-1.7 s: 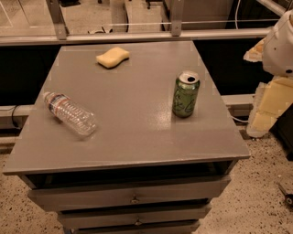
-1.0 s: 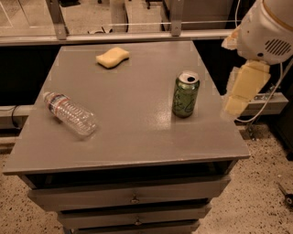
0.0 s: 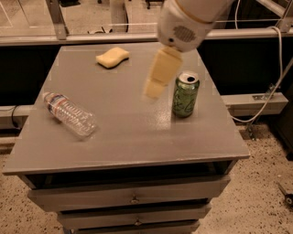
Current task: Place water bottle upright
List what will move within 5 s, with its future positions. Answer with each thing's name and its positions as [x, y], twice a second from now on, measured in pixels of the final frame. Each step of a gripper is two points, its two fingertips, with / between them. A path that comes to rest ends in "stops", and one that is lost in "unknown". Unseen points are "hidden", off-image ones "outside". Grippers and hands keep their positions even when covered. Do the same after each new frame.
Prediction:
clear plastic water bottle: [71, 115] [71, 115] [71, 115] [71, 115] [71, 115] [71, 115] [71, 115] [72, 112] [75, 103] [74, 78] [71, 58]
robot gripper with yellow fingers: [148, 100]/[161, 37] [107, 106]/[127, 49] [65, 113]/[94, 62] [37, 118]/[73, 72] [36, 121]/[76, 77] [34, 125]/[79, 82] [45, 122]/[75, 91] [56, 115]/[70, 96] [57, 105]/[70, 88] [55, 79]/[67, 63] [50, 58]/[63, 43]

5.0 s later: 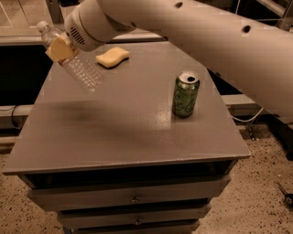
clear plastic water bottle: [71, 58] [71, 52] [64, 48] [54, 47] [48, 49] [43, 52] [43, 56] [47, 60] [51, 65] [52, 66] [52, 68]
robot gripper with yellow fingers: [50, 58]/[63, 43] [48, 50]/[62, 35] [41, 46]/[58, 31] [32, 43]/[51, 27] [26, 43]/[48, 28] [21, 45]/[47, 31] [22, 50]/[46, 35] [26, 55]/[49, 40] [32, 59]/[53, 45] [34, 60]/[54, 47] [35, 62]/[55, 49]

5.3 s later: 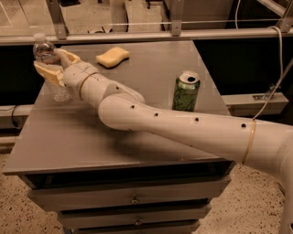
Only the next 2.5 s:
robot gripper with yellow fingers: [35, 63]/[55, 50] [32, 69]/[62, 50] [23, 82]/[81, 48] [29, 82]/[89, 45] [51, 66]/[109, 32] [70, 53]/[125, 21]

